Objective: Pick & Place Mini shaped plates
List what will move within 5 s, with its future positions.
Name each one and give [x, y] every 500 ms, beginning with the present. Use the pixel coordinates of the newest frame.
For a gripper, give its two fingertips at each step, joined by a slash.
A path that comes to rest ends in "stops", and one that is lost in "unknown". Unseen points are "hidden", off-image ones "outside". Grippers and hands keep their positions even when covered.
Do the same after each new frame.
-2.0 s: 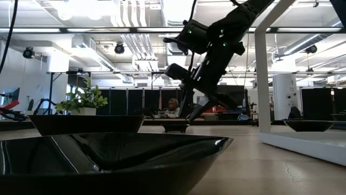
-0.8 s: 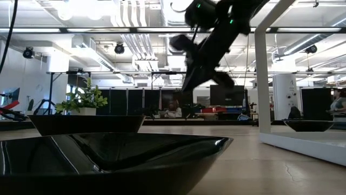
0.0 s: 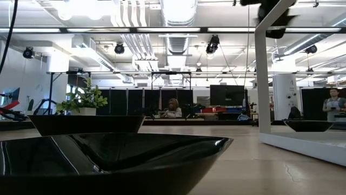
robot's right gripper: [265, 26]/[265, 26] [329, 17]/[329, 18] outside outside outside outside outside outside outside outside outside

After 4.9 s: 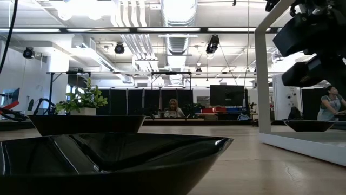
black curved mini plate: [309, 126] [309, 126] [309, 126] [309, 126] [309, 126] [309, 126] [309, 126] [309, 126] [309, 126] [308, 126] [301, 123]
robot's left gripper: outside outside outside outside outside [134, 1]/outside outside outside stops
robot's right gripper: outside outside outside outside [313, 54]/[311, 57] [293, 57]/[294, 60] [287, 74]/[295, 76] [293, 100]/[300, 101] [296, 112]/[300, 113] [305, 122]/[309, 123] [309, 123]/[309, 123]

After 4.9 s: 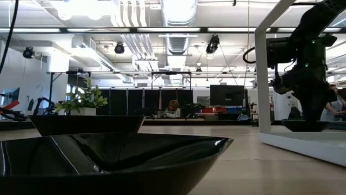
black curved mini plate: [306, 126] [282, 112] [278, 80] [336, 50] hidden hidden hidden hidden hidden hidden hidden
robot's left gripper: outside outside outside outside outside outside outside outside outside [136, 7]/[136, 5] [126, 33]/[125, 29]
robot's right gripper: [310, 124]/[311, 124] [291, 105]/[291, 105] [291, 74]/[291, 74] outside outside outside outside outside outside outside [331, 5]/[331, 5]

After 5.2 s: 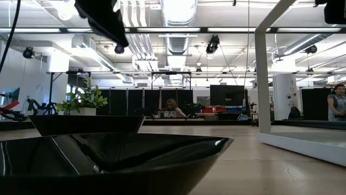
black square mini plate: [87, 126] [87, 126] [87, 126] [87, 126] [74, 125] [112, 94] [136, 66] [147, 49] [184, 33] [196, 31] [205, 28]
robot's left gripper: [126, 43]/[125, 39] [103, 75]/[100, 70] [99, 103]/[96, 98] [98, 116]/[96, 112] [92, 127]/[90, 124] [117, 86]/[117, 86] [133, 55]/[133, 55] [142, 38]/[142, 38] [175, 26]/[175, 26] [190, 26]/[190, 26] [191, 24]/[191, 24]
robot's right gripper: [320, 2]/[320, 3] [311, 2]/[311, 3] [309, 5]/[309, 5] [309, 5]/[309, 5] [309, 5]/[309, 6] [292, 7]/[292, 7] [266, 4]/[266, 4] [259, 4]/[259, 5] [250, 1]/[251, 4] [227, 6]/[230, 10] [224, 13]/[228, 15]

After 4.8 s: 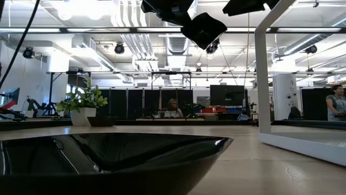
black square mini plate: [204, 30] [207, 25] [209, 20] [209, 19] [210, 19] [210, 18] [210, 18] [210, 17] [210, 17] [210, 17] hidden
robot's left gripper: [191, 25]/[191, 25] [193, 20]/[193, 20] [195, 15]/[195, 15] [195, 15]/[195, 15] [195, 15]/[195, 15] [194, 15]/[196, 15] [194, 14]/[200, 12] [194, 12]/[201, 9] [192, 7]/[198, 4] outside outside
robot's right gripper: [225, 12]/[229, 14] [224, 13]/[228, 15] [225, 15]/[227, 16] [226, 15]/[226, 15] [226, 15]/[226, 15] [226, 15]/[226, 15] [226, 15]/[226, 15] [226, 15]/[226, 15] [226, 15]/[226, 15] [226, 15]/[226, 15] [244, 15]/[244, 15]

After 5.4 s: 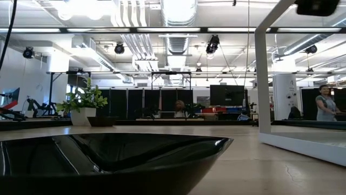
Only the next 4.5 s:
robot's left gripper: outside outside outside outside outside outside outside [141, 9]/[139, 2] [112, 12]/[106, 4] [72, 17]/[59, 4]

